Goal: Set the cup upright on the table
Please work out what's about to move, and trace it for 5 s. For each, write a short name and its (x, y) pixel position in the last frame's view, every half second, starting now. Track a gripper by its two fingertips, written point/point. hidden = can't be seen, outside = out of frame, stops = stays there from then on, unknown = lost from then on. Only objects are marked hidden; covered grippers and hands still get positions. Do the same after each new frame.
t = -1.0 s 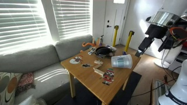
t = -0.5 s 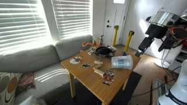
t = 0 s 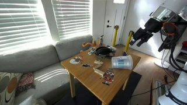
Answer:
gripper: (137, 46)/(131, 44) (141, 50)/(132, 48) (140, 53)/(132, 49) (137, 52)/(129, 48) (135, 55)/(127, 50) (135, 55)/(127, 50) (135, 55)/(127, 50) (138, 57)/(129, 54) (134, 57)/(125, 54) (128, 59)/(120, 55) (122, 60)/(117, 56)

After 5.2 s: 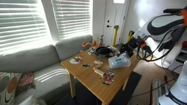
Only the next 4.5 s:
clear plastic cup: (120, 61) (123, 59) (125, 57) (124, 53) (116, 48) (109, 48) (102, 48) (94, 48) (85, 50) (84, 53)
gripper: (120, 59)/(118, 56) (119, 55)/(119, 55) (122, 54)/(121, 54) (121, 51)/(120, 51) (113, 47)/(113, 47) (107, 47)/(107, 47) (97, 49)/(97, 49) (93, 47)/(93, 48) (83, 51)/(83, 52) (83, 51)/(82, 53)

